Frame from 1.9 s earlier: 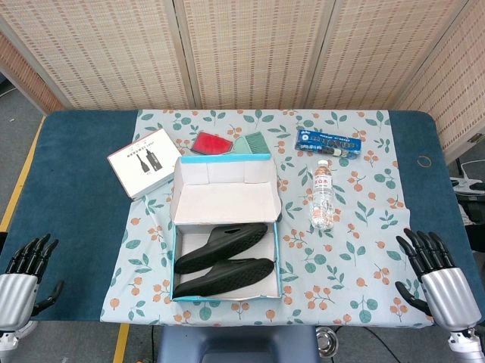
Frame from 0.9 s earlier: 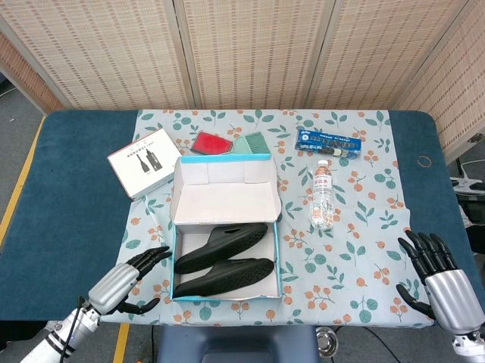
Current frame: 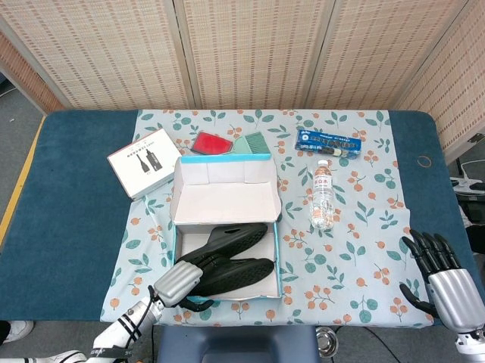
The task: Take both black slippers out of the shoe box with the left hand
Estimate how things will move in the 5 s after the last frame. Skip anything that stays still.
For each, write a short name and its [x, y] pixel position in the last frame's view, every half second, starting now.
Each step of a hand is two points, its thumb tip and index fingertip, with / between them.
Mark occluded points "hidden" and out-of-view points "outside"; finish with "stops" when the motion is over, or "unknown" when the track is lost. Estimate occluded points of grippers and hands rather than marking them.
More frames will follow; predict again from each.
black slipper: [225, 278] [225, 278] [227, 279] [226, 282] [224, 275] [226, 275] [218, 249] [160, 207] [99, 192] [82, 194] [90, 201]
left hand: [214, 301]/[229, 259] [222, 300]/[234, 259] [218, 297]/[230, 262] [211, 301]/[230, 265] [206, 293]/[223, 259] [213, 278]/[224, 256] [199, 255]/[214, 228] [144, 227]/[159, 191] [96, 209]/[102, 177] [83, 211]/[81, 179] [93, 225]/[87, 189]
right hand: [401, 284]/[402, 237] [402, 284]/[404, 237] [402, 286]/[404, 238] [405, 284]/[409, 237] [405, 286]/[408, 237] [403, 287]/[406, 239] [402, 289]/[404, 240] [403, 291]/[406, 243] [398, 298]/[399, 249] [396, 301]/[396, 252] [395, 302]/[395, 253]

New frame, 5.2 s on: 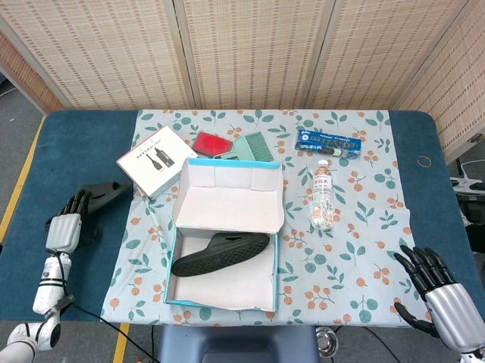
black slipper: [91, 203] [99, 216] stops
black slipper: [222, 253] [222, 253] [222, 253] [222, 253] [222, 254] [221, 257] [218, 265] [211, 260] [196, 245] [177, 224] [92, 203]
left hand: [98, 231]/[90, 192] [102, 239]/[93, 197] [145, 277]/[153, 225] [182, 284]/[195, 240] [203, 280]/[216, 239] [204, 275]/[219, 241] [197, 275]/[214, 247] [197, 267]/[212, 242] [184, 254]/[199, 230] [163, 236]/[180, 211] [80, 223]/[89, 192]
right hand: [395, 303]/[395, 253] [395, 304]/[394, 254] [390, 307]/[386, 257] stops

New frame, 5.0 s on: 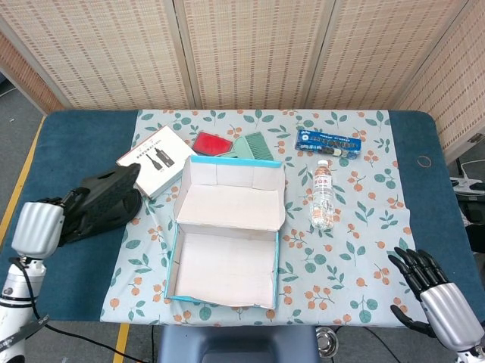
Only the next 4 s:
black slipper: [99, 216] [99, 216] [101, 216] [107, 216] [108, 218] [109, 217] [111, 216] [120, 220] [122, 220]
black slipper: [92, 203] [50, 227] [67, 246] [90, 263] [96, 273] [97, 274] [98, 275] [112, 283] [122, 289]
left hand: [80, 223]/[89, 192] [48, 253]/[49, 222] [73, 271]/[60, 242] [79, 310]/[83, 258] [95, 316]/[93, 274] [102, 311]/[100, 272] [97, 312]/[98, 267] [102, 318]/[98, 273] [92, 311]/[87, 265]

